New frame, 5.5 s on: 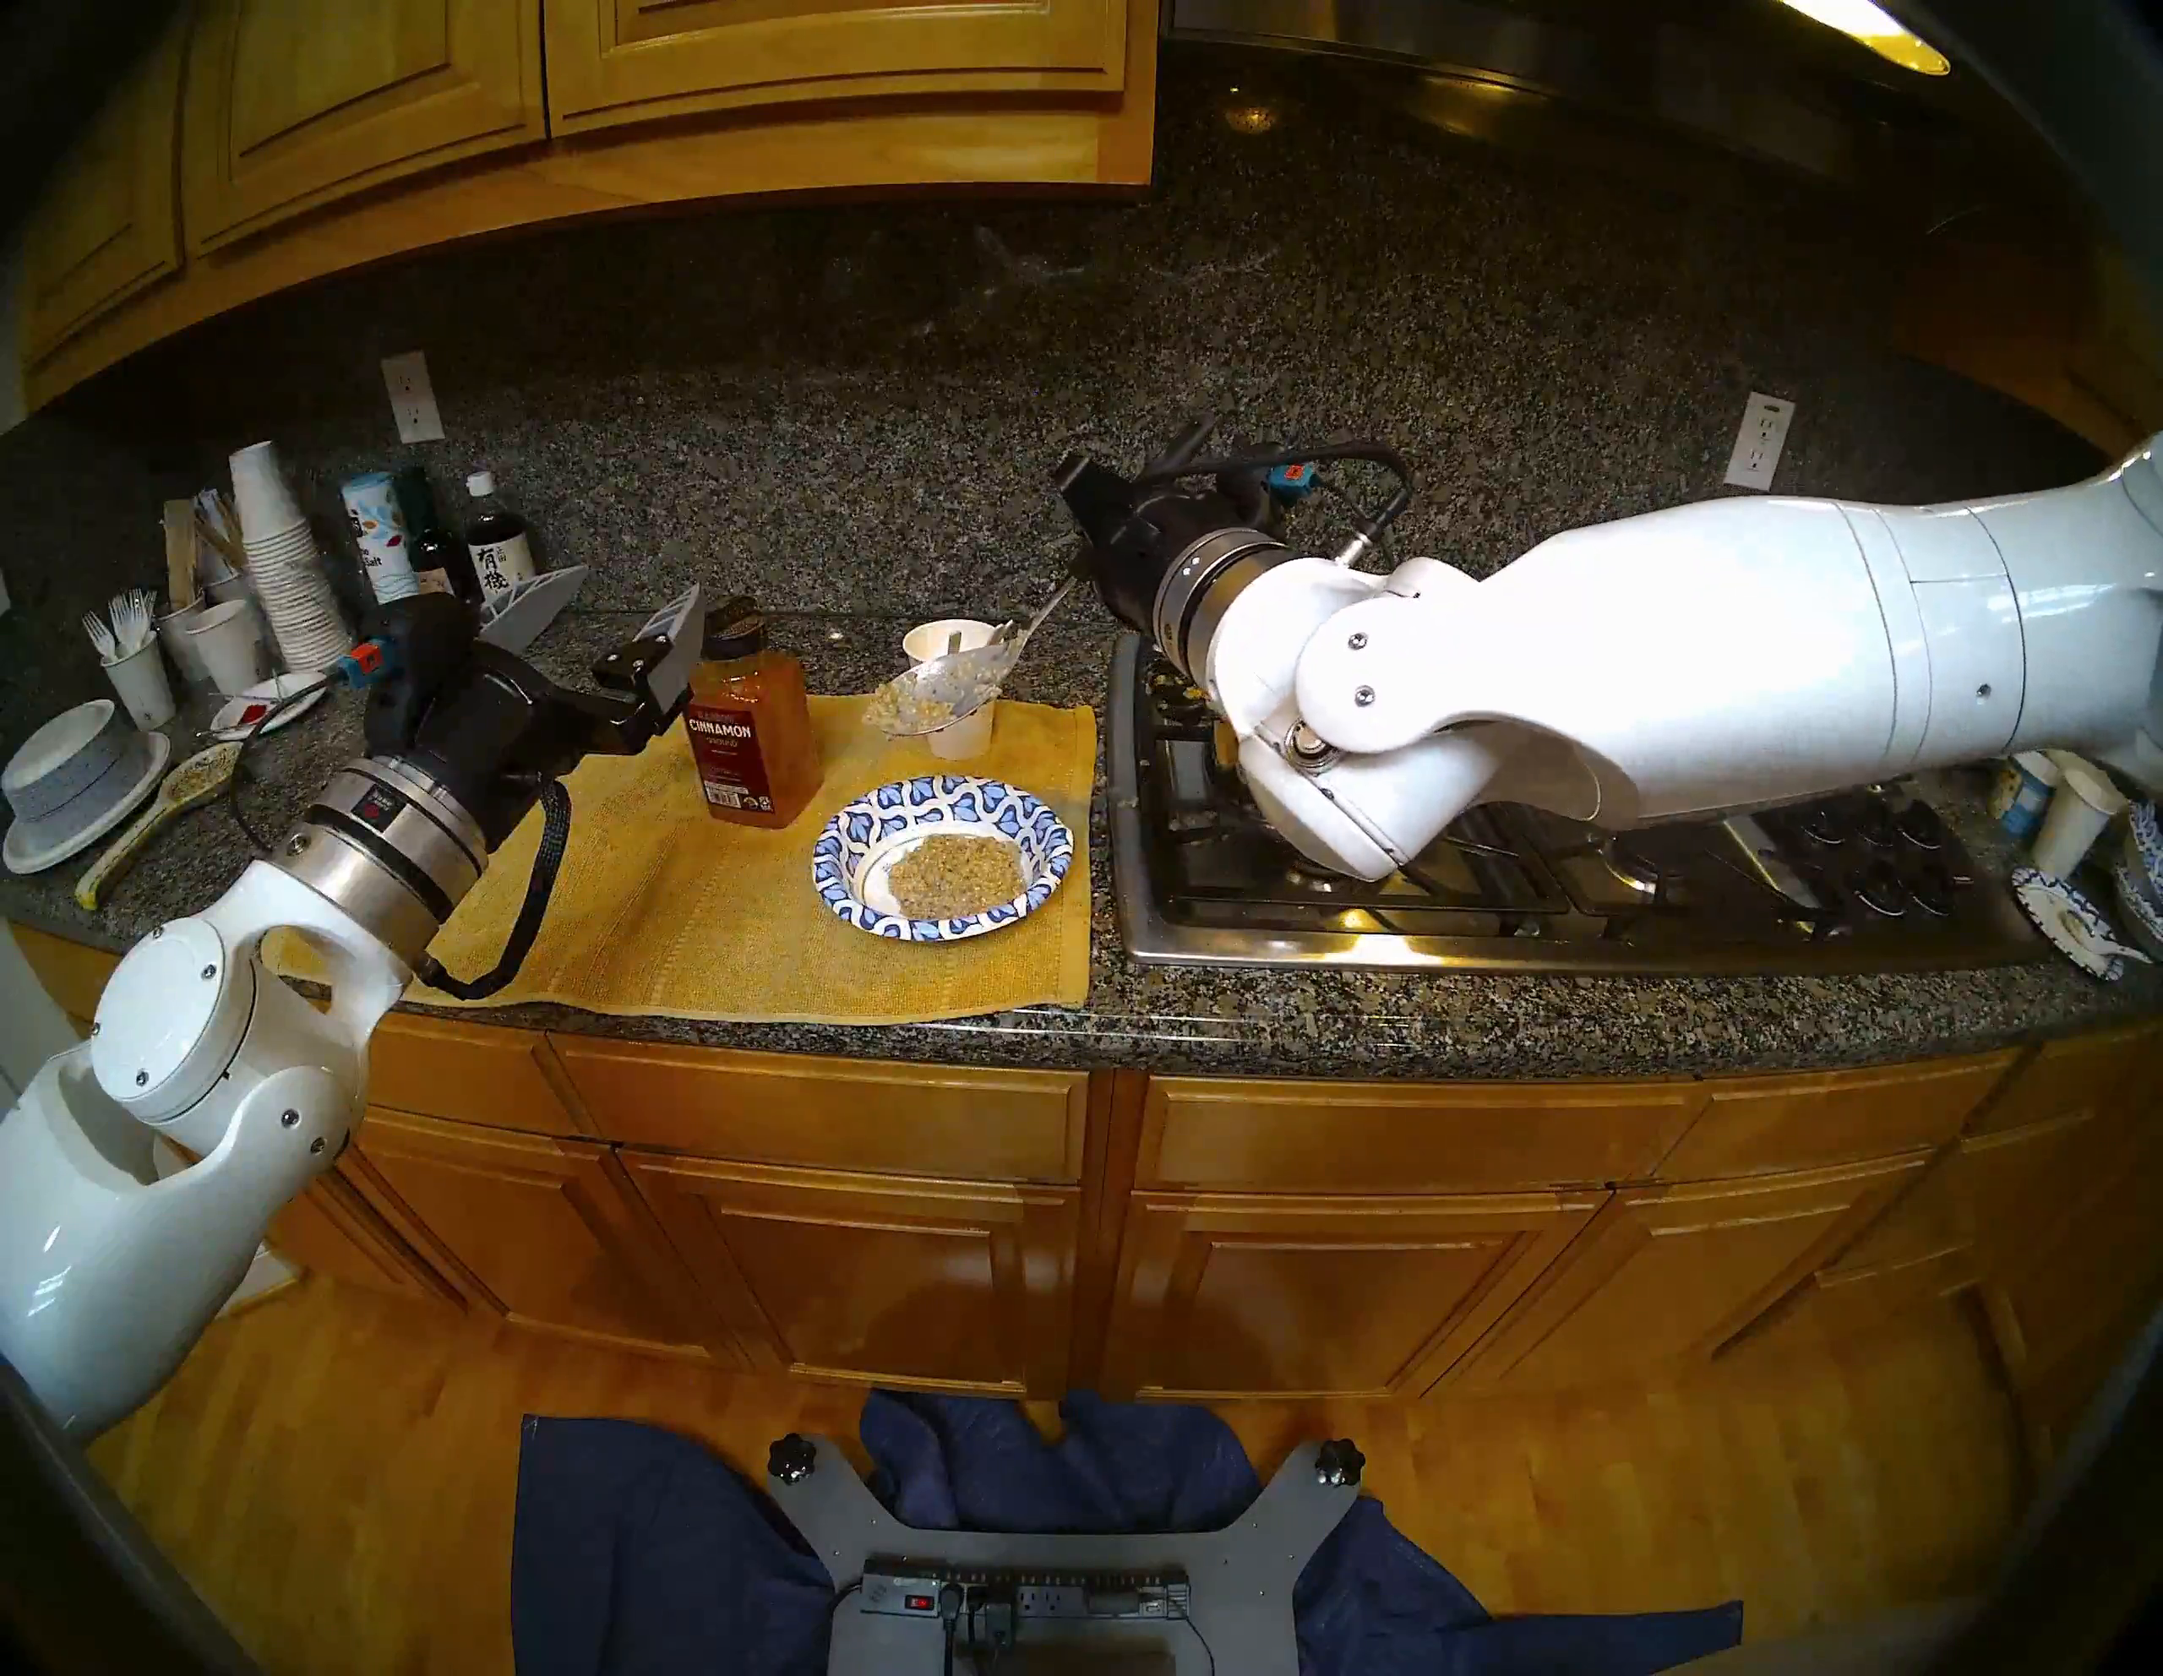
metal serving spoon with black handle: [1014, 639] [1158, 613] [1301, 588] [1409, 590] [1443, 598] [1430, 622] [1399, 625] [1375, 639] [1382, 649] [1406, 659] [1423, 659]
robot's right gripper: [1117, 525]/[1115, 522] [1191, 513]/[1188, 509] [1392, 510]/[1391, 506] [1548, 503]/[1547, 500] [1561, 535]/[1559, 531] [1519, 530]/[1516, 527] [1463, 548]/[1460, 546] [1426, 562]/[1422, 561] [1435, 572]/[1431, 571] [1498, 577]/[1463, 568] [1556, 581]/[1499, 565]

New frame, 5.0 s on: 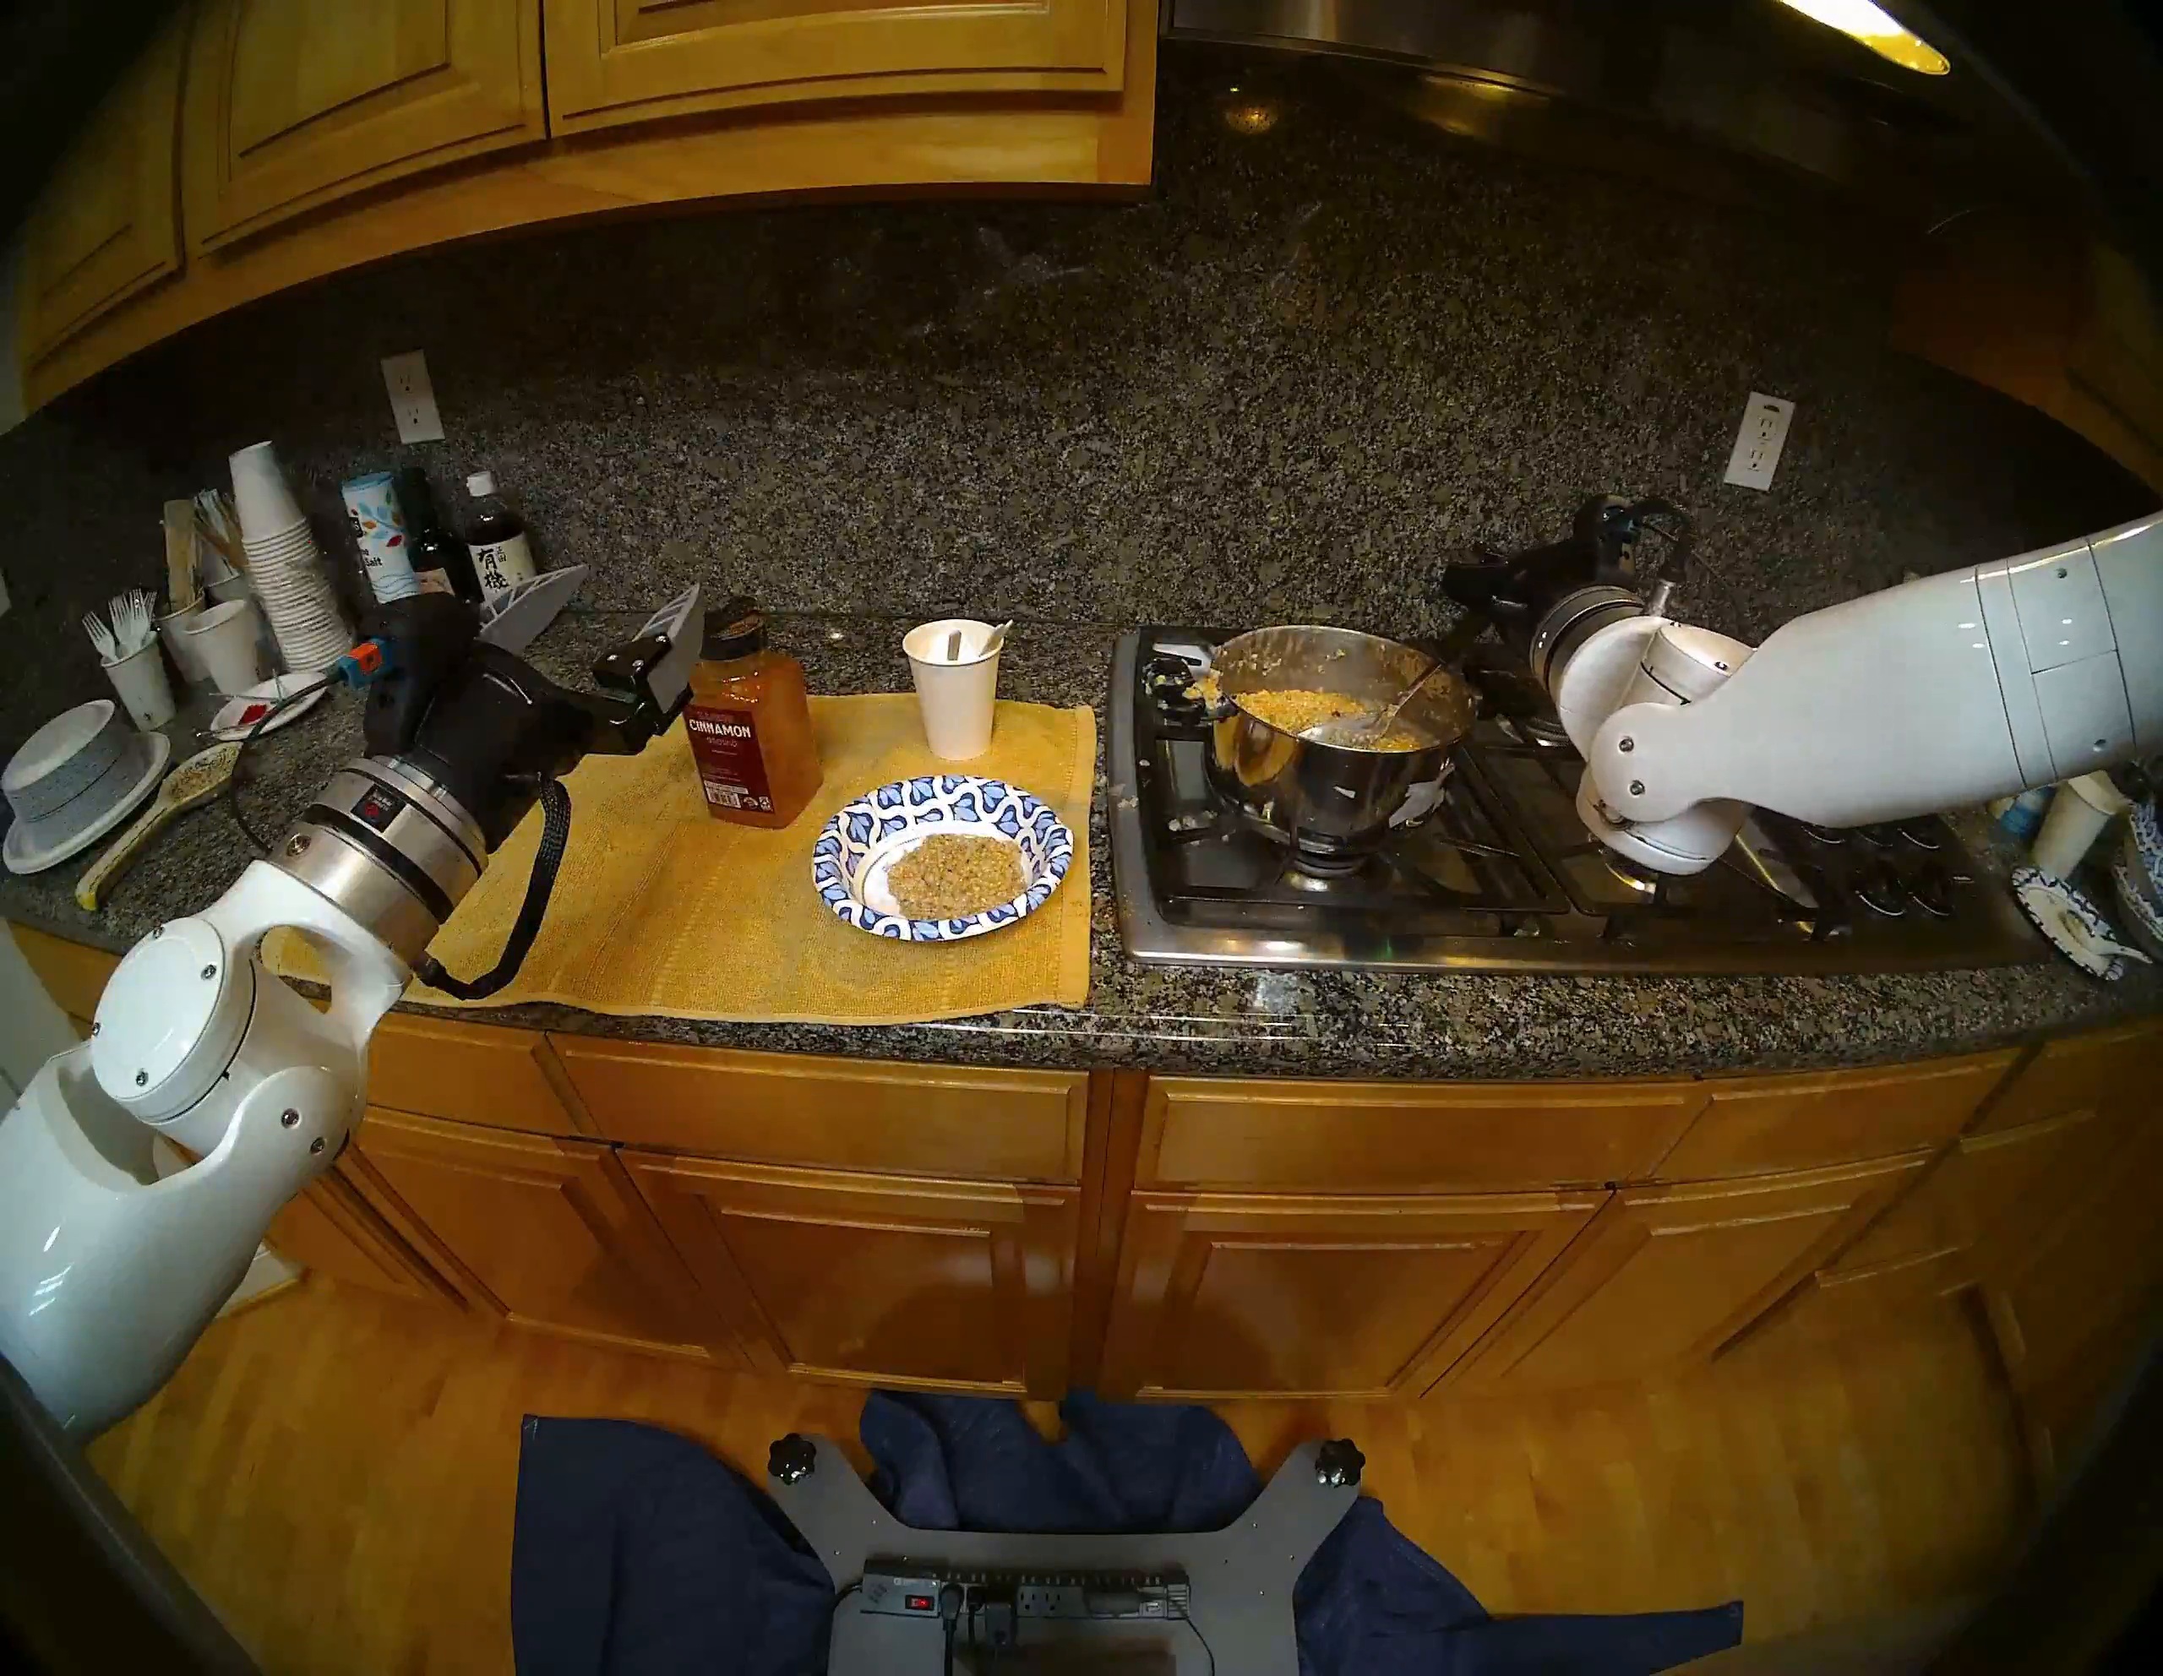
robot's left gripper: [538, 607]/[653, 629] [538, 607]/[653, 629] [539, 608]/[654, 630] [539, 608]/[654, 630] [538, 605]/[653, 631] [479, 672]/[586, 698] [527, 763]/[621, 787] [558, 765]/[649, 792] [592, 759]/[682, 788] [590, 725]/[682, 752] [598, 719]/[690, 743]
robot's right gripper: [1556, 581]/[1499, 565] [1614, 579]/[1550, 558] [1616, 461]/[1546, 435] [1499, 370]/[1422, 343] [1382, 356]/[1380, 356] [1368, 372]/[1365, 371] [1365, 368]/[1362, 368] [1370, 364]/[1366, 363] stops

